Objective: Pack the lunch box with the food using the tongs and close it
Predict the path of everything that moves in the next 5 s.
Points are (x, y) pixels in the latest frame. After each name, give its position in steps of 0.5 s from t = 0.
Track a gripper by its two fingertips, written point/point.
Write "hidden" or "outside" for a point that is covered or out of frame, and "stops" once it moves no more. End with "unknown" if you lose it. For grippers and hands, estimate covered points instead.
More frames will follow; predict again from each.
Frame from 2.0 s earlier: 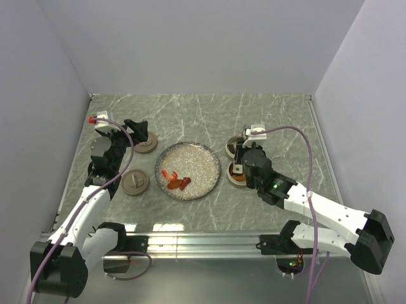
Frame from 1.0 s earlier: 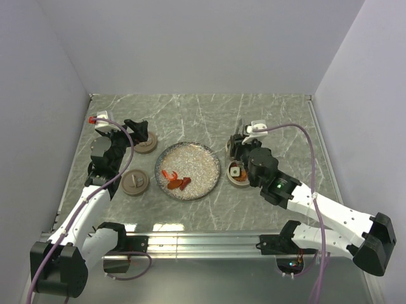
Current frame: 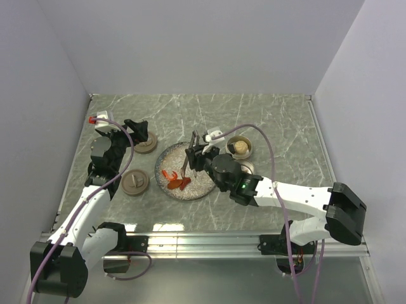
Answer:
metal tongs: (191, 155) (190, 158) (188, 157) (196, 153) (233, 132) (248, 125) (250, 124) (248, 123) (240, 121) (193, 144) (181, 159)
dark red meat strip: (185, 184) (185, 184) (185, 185) (194, 178) (223, 154) (240, 149) (243, 150) (244, 151) (244, 151) hidden (244, 151)
robot's right gripper: (186, 149)/(196, 145) (185, 153)/(194, 150) (184, 151)/(190, 149) (190, 148)/(196, 146) (230, 124)/(237, 124) (249, 118)/(256, 119) (252, 117)/(258, 117) (249, 116)/(258, 117) (237, 115)/(246, 115) (188, 142)/(194, 136) (174, 157)/(177, 149)

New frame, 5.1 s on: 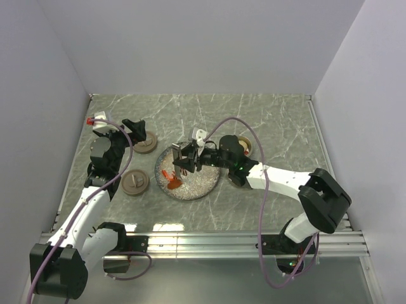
metal tongs: (178, 163) (175, 167) (174, 169) (173, 173) (173, 172) (172, 170) (179, 165) (207, 147) (240, 138) (243, 128) (243, 123)
orange-brown fried piece: (175, 184) (175, 184) (175, 184) (175, 184) (174, 184) (175, 183) (182, 179) (208, 163) (241, 161) (244, 153) (244, 150)
robot's right gripper: (173, 162)/(175, 154) (170, 168)/(171, 160) (168, 169)/(168, 161) (167, 174)/(167, 166) (168, 172)/(168, 164) (165, 170)/(166, 163) (171, 164)/(173, 159) (201, 143)/(205, 139) (238, 132)/(244, 130) (241, 120)/(247, 119) (240, 116)/(246, 114)

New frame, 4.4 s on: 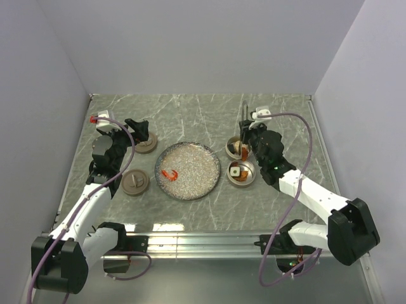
metal tongs: (244, 129) (243, 124) (243, 119) (244, 115) (224, 122) (172, 148) (165, 151) (162, 152) (161, 152) (171, 150) (194, 144)
red-orange shrimp: (169, 175) (169, 175) (169, 175) (169, 175) (169, 175) (169, 175) (169, 175) (169, 175) (170, 175) (173, 178) (178, 181)
robot's right gripper: (241, 122)/(247, 121) (240, 116)/(246, 114) (239, 115)/(247, 113) (243, 110)/(251, 108) (214, 120)/(220, 115) (165, 145)/(169, 140) (154, 148)/(158, 142) (153, 151)/(158, 145) (153, 150)/(157, 145) (158, 151)/(161, 148) (191, 138)/(195, 136)

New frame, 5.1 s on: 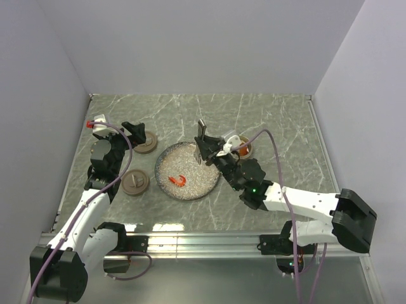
metal tongs: (200, 142) (182, 153) (169, 159) (165, 162) (165, 164) (168, 163) (176, 157) (218, 138) (233, 132) (237, 125) (250, 128)
red-orange shrimp: (178, 181) (178, 181) (176, 181) (175, 182) (176, 182) (178, 180) (184, 177) (218, 157) (234, 155) (239, 149) (239, 148)
robot's right gripper: (195, 137)/(199, 134) (176, 149)/(179, 146) (161, 157)/(166, 152) (159, 159)/(163, 153) (158, 162)/(162, 155) (161, 161)/(164, 155) (170, 154)/(172, 151) (215, 131)/(219, 129) (234, 123)/(238, 122) (235, 118)/(239, 116) (232, 118)/(240, 115)

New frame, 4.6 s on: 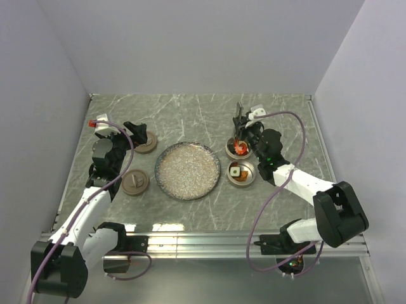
metal tongs: (238, 124) (253, 129) (268, 134) (283, 139) (275, 157) (273, 164) (271, 163) stops
robot's right gripper: (234, 117)/(238, 116) (232, 118)/(240, 115) (253, 105)/(262, 103) (280, 128)/(289, 129) (273, 151)/(280, 151) (268, 155)/(275, 155) (267, 149)/(274, 149) (266, 151)/(274, 152) (264, 151)/(276, 153) (272, 132)/(287, 136) (270, 125)/(285, 128)

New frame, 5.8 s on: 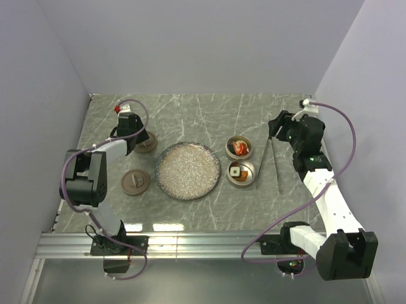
round brown lid: (145, 143) (145, 143) (161, 127) (221, 141) (231, 163) (235, 167) (239, 170) (242, 173) stops
robot's left gripper: (137, 137)/(146, 134) (144, 139)/(144, 139) (156, 126)/(156, 126) (218, 135)/(218, 135) (231, 160)/(231, 160) (236, 166)/(236, 166) (241, 168)/(241, 168) stops
robot's right gripper: (270, 122)/(283, 124) (269, 122)/(282, 124) (271, 123)/(284, 125) (279, 121)/(293, 124) (281, 123)/(296, 127) stops

